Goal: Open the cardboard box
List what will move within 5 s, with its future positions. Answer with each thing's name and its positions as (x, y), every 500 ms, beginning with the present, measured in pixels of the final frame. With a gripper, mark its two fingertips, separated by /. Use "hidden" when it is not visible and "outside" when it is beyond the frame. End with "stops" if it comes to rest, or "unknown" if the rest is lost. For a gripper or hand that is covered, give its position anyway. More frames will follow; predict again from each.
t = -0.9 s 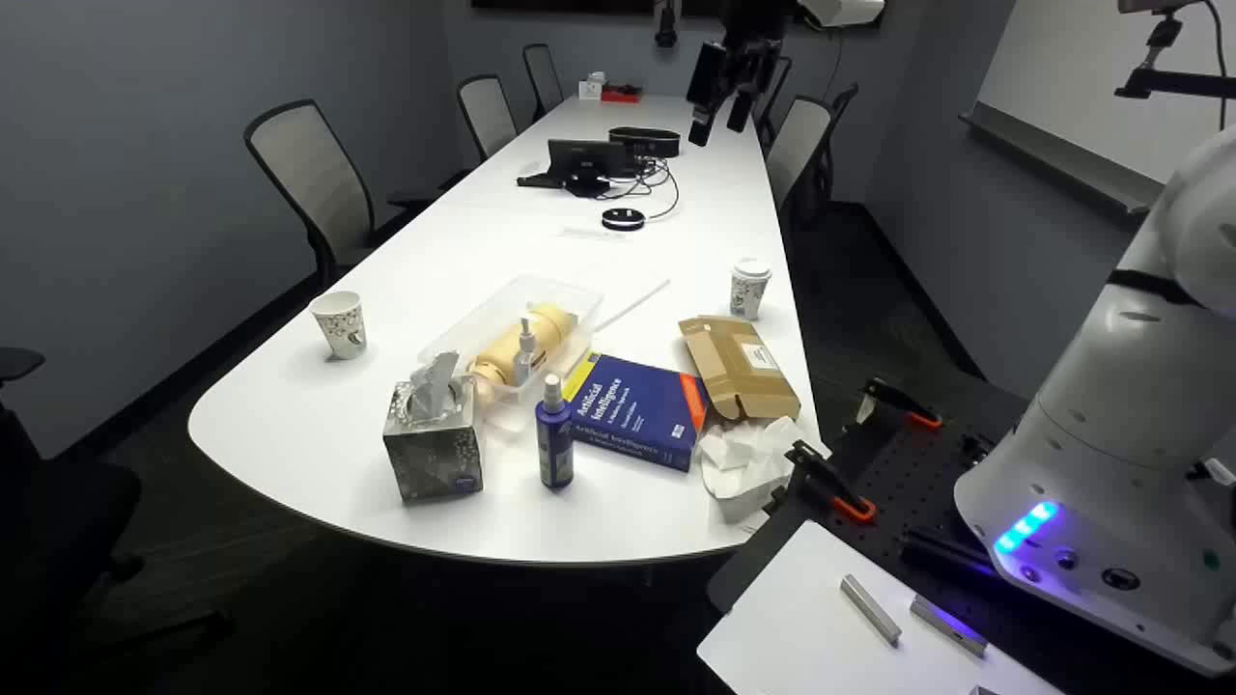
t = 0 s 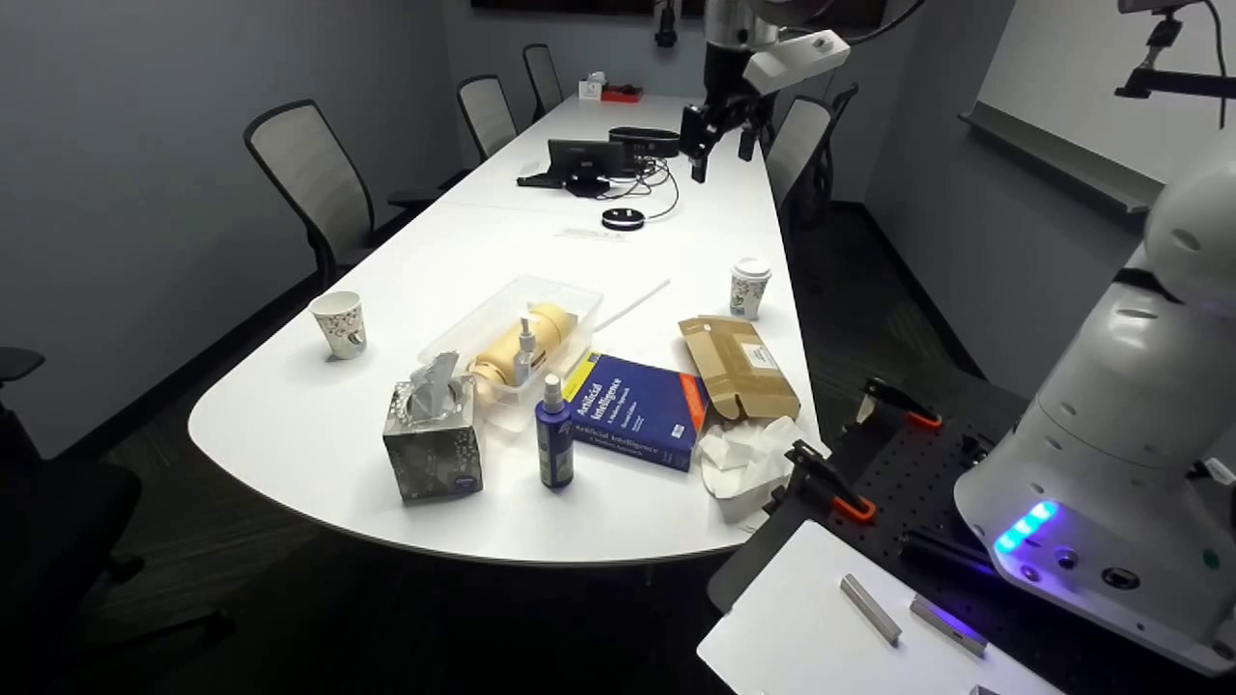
brown cardboard box: (740, 367) (740, 367) (740, 367) (740, 367) (740, 367) (747, 367) (748, 363) (745, 358) (744, 353) (751, 349) (755, 346)
gripper: (741, 157)/(699, 178) (712, 237)/(671, 262) (708, 292)/(670, 320) (712, 322)/(677, 352) (718, 337)/(690, 364) (713, 348)/(704, 357) (711, 330)/(710, 331) (723, 309)/(722, 310) (724, 299)/(722, 299) (750, 292)/(748, 292) (767, 287)/(765, 287)

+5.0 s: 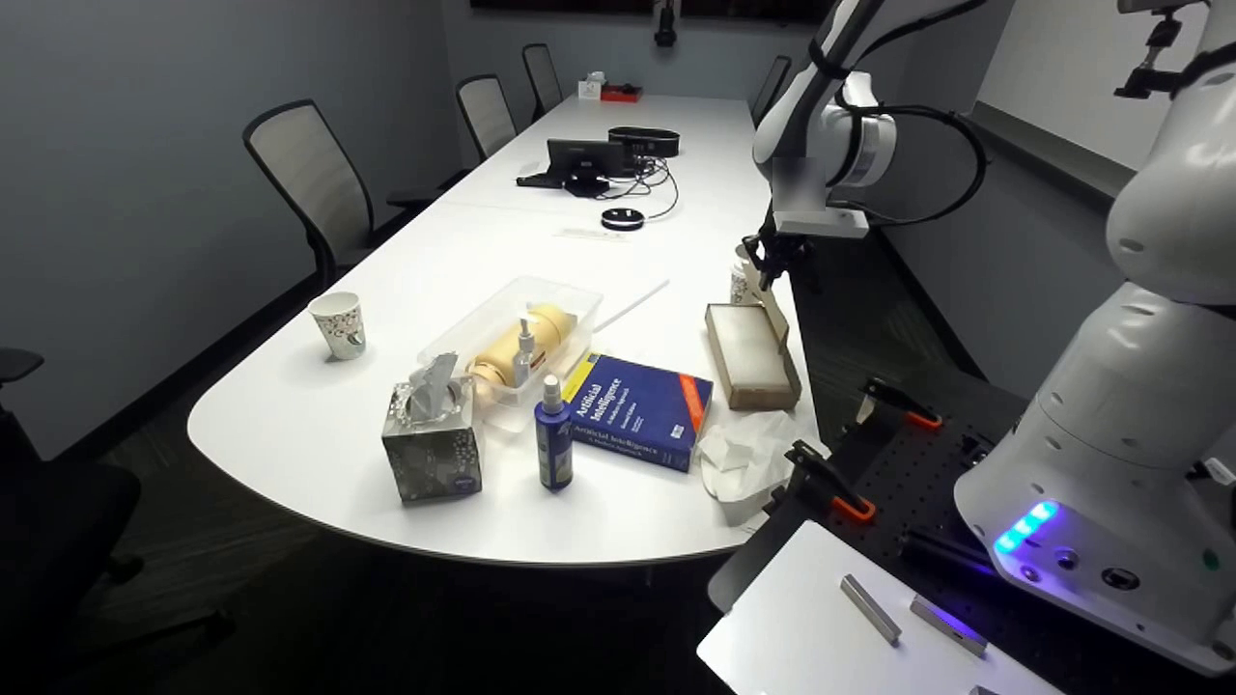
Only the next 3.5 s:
brown cardboard box: (755, 346) (756, 342) (757, 338) (758, 343) (759, 349) (751, 363) stops
gripper: (767, 287)/(765, 287) (779, 280)/(777, 280) (785, 280)/(783, 280) (788, 280)/(787, 279) (780, 284)/(779, 284) (774, 276)/(757, 280) (752, 236)/(712, 243) unknown

